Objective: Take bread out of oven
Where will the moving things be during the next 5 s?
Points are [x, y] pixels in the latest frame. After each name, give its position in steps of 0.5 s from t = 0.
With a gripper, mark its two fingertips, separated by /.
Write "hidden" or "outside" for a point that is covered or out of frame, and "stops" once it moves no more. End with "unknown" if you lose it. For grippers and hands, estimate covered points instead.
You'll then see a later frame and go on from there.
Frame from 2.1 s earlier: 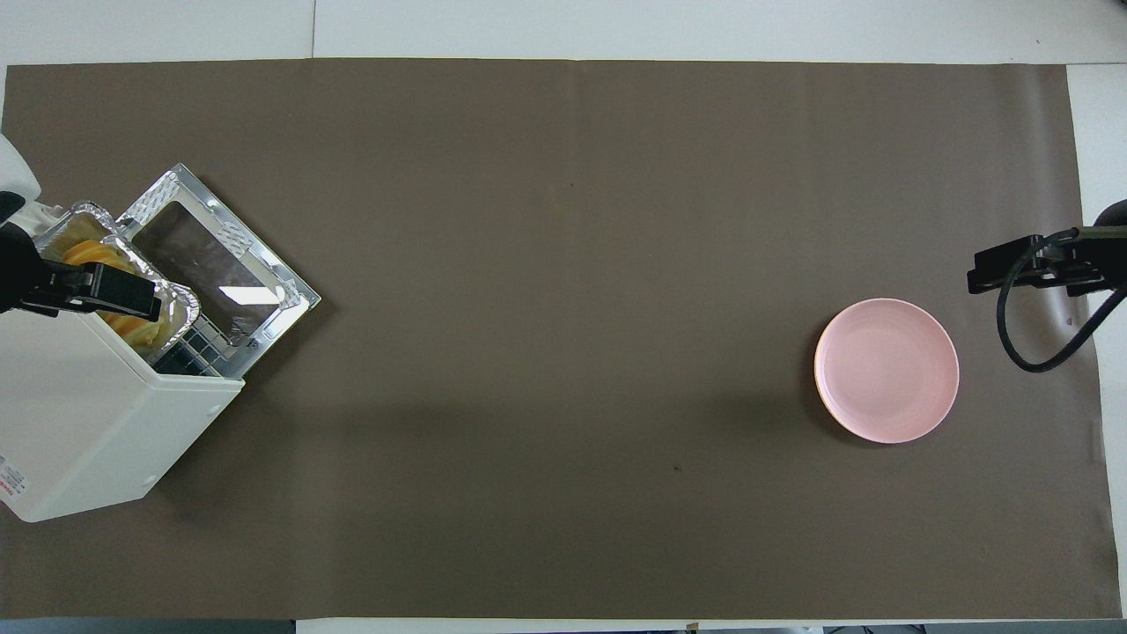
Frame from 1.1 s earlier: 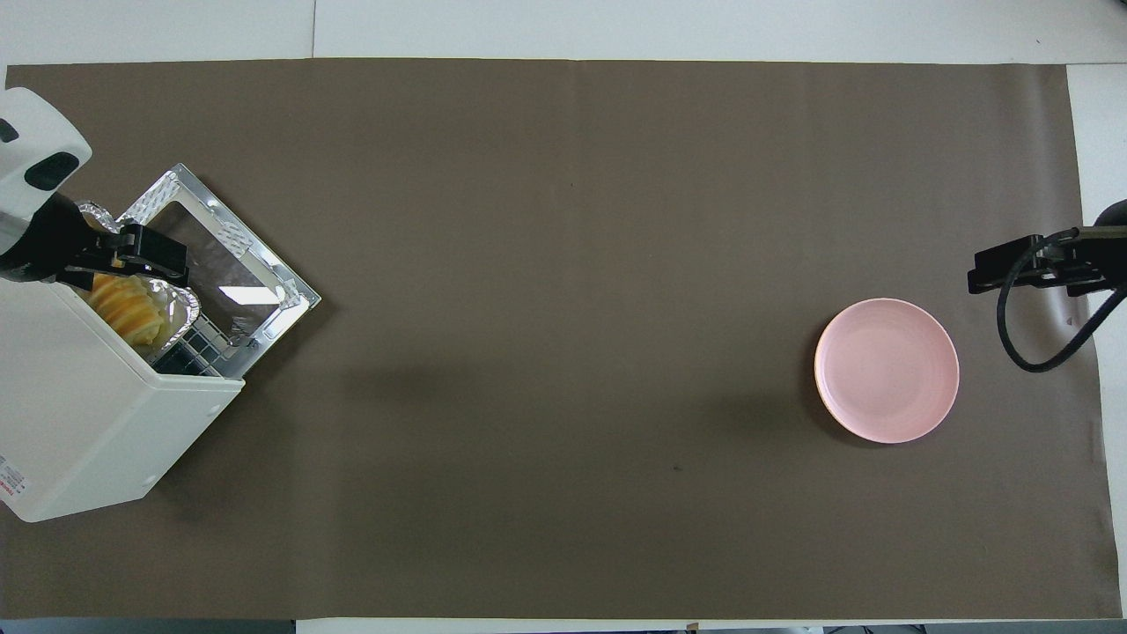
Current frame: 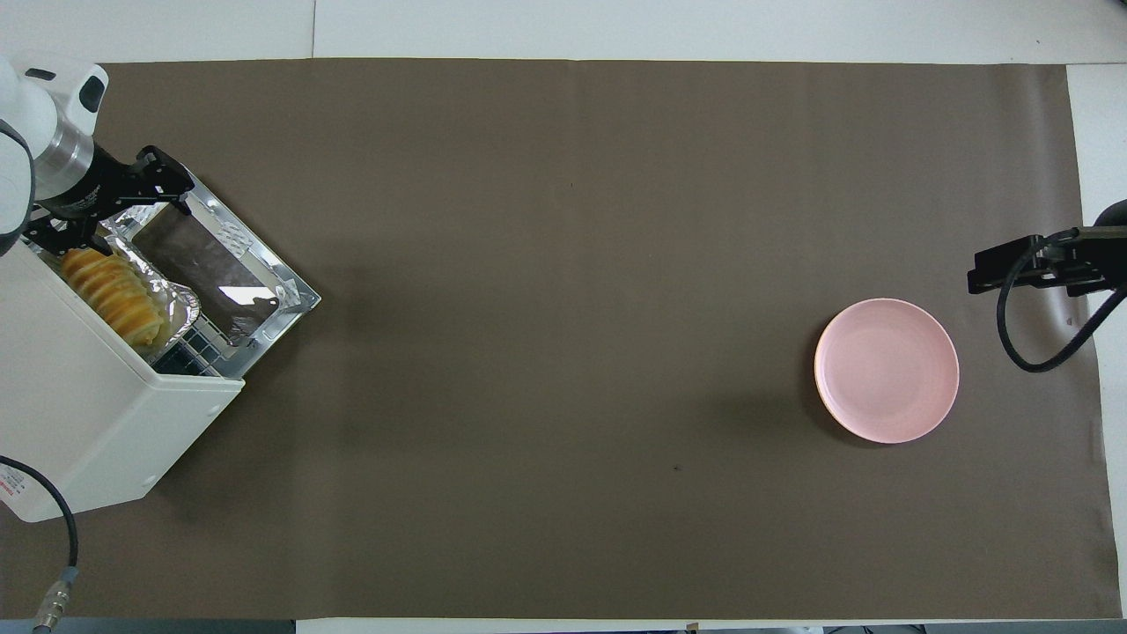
foil tray: [115, 287] [115, 287] [115, 287] [115, 287] [115, 287] [115, 287] [113, 287] [115, 285] [160, 283] [248, 285] [337, 288]
golden ridged bread roll: [111, 292] [111, 292] [111, 292] [111, 292] [111, 292] [114, 294] [116, 296] [118, 294] [162, 288] [251, 283] [340, 278]
robot's left gripper: [176, 206]/[102, 244] [186, 206]/[120, 250] [204, 226]/[141, 268] [202, 237]/[138, 277] [183, 239]/[119, 280] [192, 244]/[131, 286] [198, 252]/[138, 293] [185, 267]/[158, 285] [175, 272]/[174, 273] [245, 238]/[244, 238] [378, 250]/[377, 251]

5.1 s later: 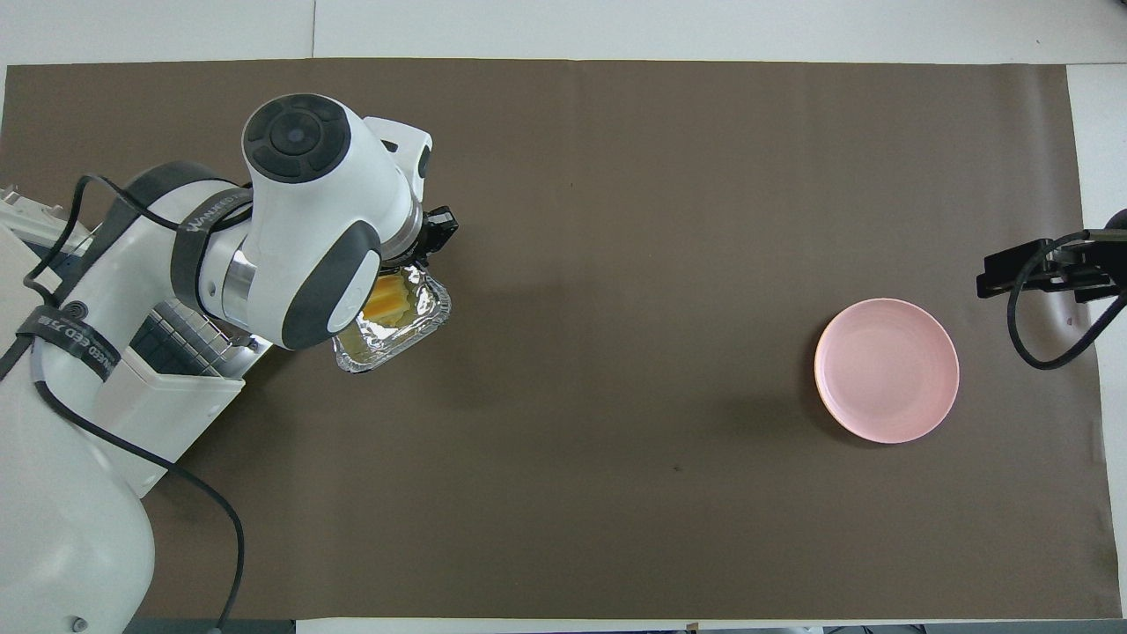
foil tray: [363, 289] [448, 295] [489, 302] [516, 310] [543, 318] [555, 328] stops
golden ridged bread roll: [366, 276] [452, 285] [492, 294] [518, 303] [545, 311] [557, 321] stops
robot's left gripper: [418, 256]/[417, 257] [497, 268]/[496, 268] [569, 284]/[567, 284] [586, 312]/[585, 312] [591, 325]/[590, 325] [599, 339]/[597, 339] [607, 340]/[596, 340] [636, 333]/[576, 338] [624, 303]/[556, 315] [499, 250]/[427, 277] [320, 235]/[239, 266]
robot's right gripper: [1078, 290]/[985, 286] [1069, 303]/[978, 299] [1063, 315]/[973, 311] [1062, 315]/[972, 307] [1055, 312]/[966, 300] [1053, 316]/[965, 305] [1055, 317]/[966, 307] [1051, 313]/[962, 306] [984, 295]/[894, 290] [907, 294]/[823, 287] [790, 295]/[716, 293]

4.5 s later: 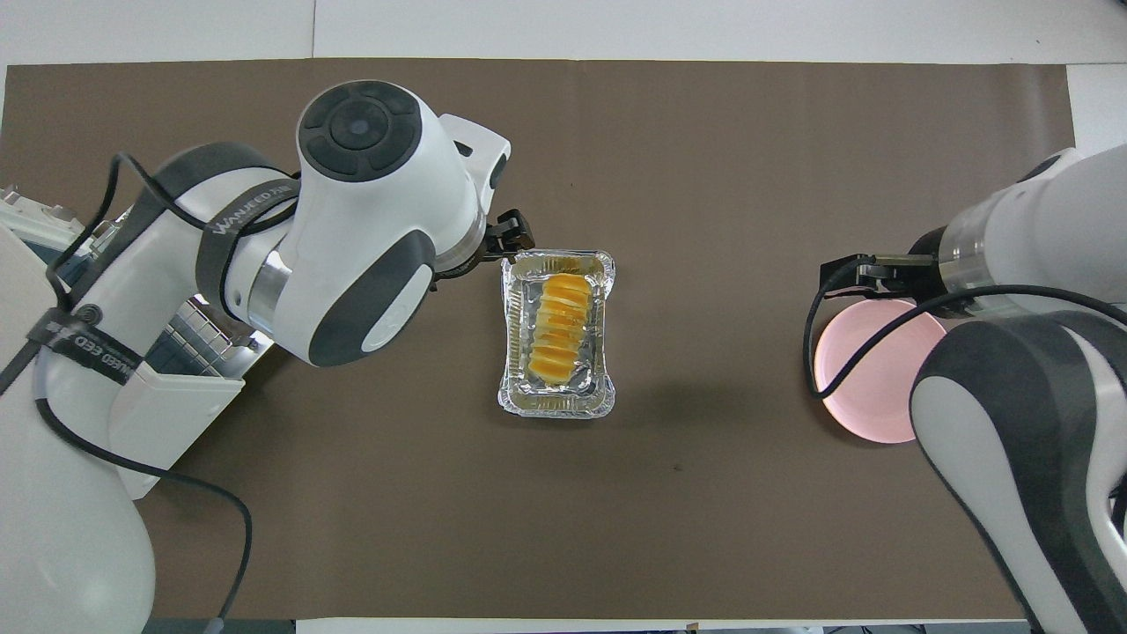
foil tray: [558, 333] [558, 333] [558, 333] [558, 333] [558, 333] [558, 333] [564, 331] [585, 321] [670, 276] [827, 224] [866, 210]
golden ridged bread roll: [560, 328] [560, 328] [560, 328] [560, 328] [560, 328] [560, 328] [567, 326] [588, 316] [671, 273] [816, 223] [853, 209]
robot's left gripper: [510, 253]/[438, 279] [333, 233]/[252, 265] [199, 279]/[106, 297] [153, 333]/[59, 341] [167, 313]/[73, 320] [166, 299]/[75, 310] [175, 297]/[85, 307] [180, 296]/[92, 307] [185, 295]/[96, 304] [184, 294]/[95, 304] [174, 289]/[83, 298]
robot's right gripper: [919, 296]/[834, 290] [798, 294]/[723, 291] [724, 309]/[654, 307] [671, 329]/[605, 321] [650, 333]/[587, 325] [649, 343]/[588, 335] [629, 345]/[604, 339] [619, 335]/[618, 335] [715, 283]/[714, 283] [865, 232]/[864, 232] [925, 208]/[924, 208]

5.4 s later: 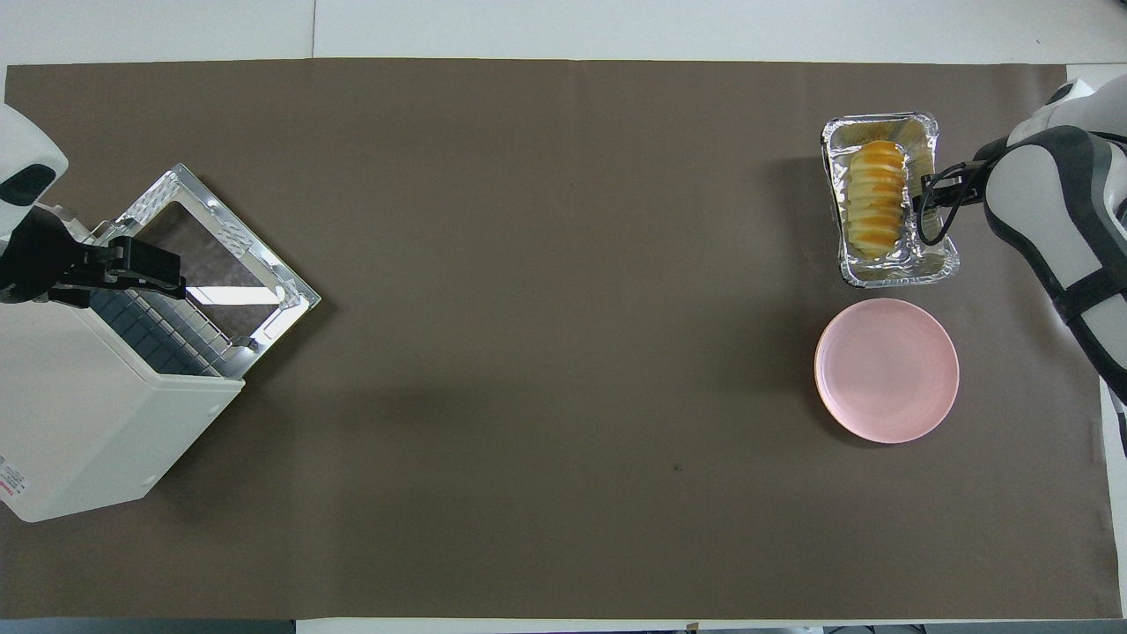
foil tray: [888, 199] [875, 217] stops
golden ridged bread roll: [875, 199] [862, 217] [859, 222] [859, 222] [859, 222] [859, 222] [859, 222] [885, 219] [915, 218] [934, 296] [911, 379]
robot's right gripper: [917, 205]/[916, 205] [903, 222]/[902, 222] [915, 223]/[894, 224] [922, 213]/[864, 215] [913, 215]/[854, 214] [905, 222]/[846, 219] [882, 234]/[845, 233] [870, 229]/[862, 229] [924, 229]/[918, 229] [949, 318]/[943, 318] [917, 396]/[911, 396]

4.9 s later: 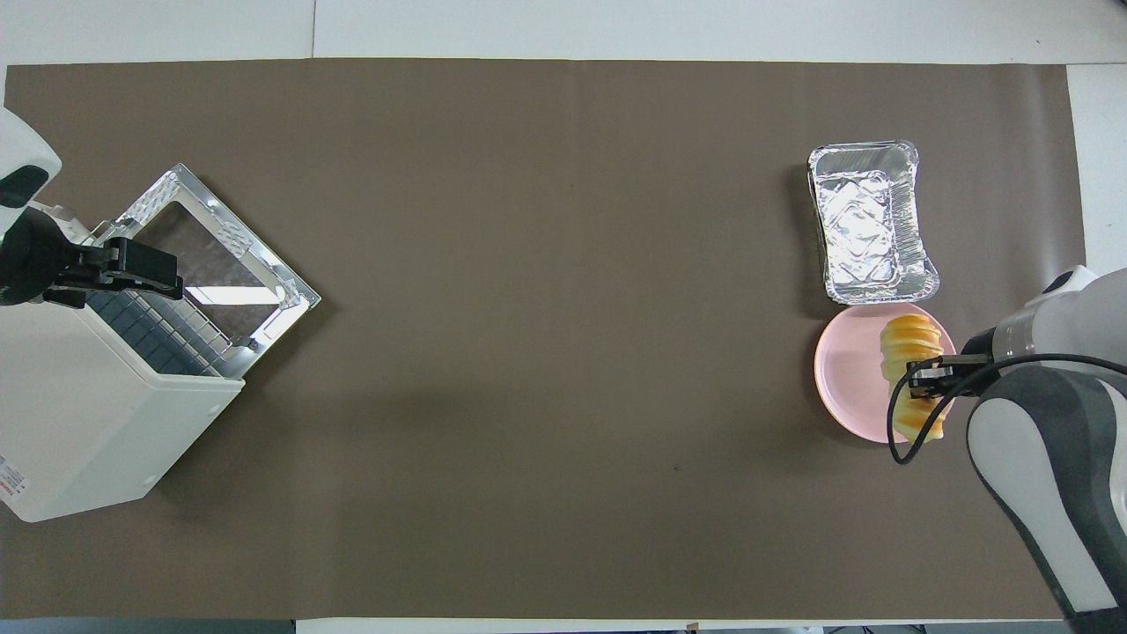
golden ridged bread roll: [914, 377] [889, 390] [889, 376] [886, 363] [880, 368] stops
robot's right gripper: [921, 389]/[916, 389] [897, 404]/[891, 404] [897, 390]/[892, 390] [892, 376]/[887, 376] [911, 377]/[869, 379] [960, 329]/[892, 332] [1046, 306]/[963, 312] [1120, 273]/[1023, 273] outside/[1043, 264] outside/[1050, 266] outside/[1062, 270]

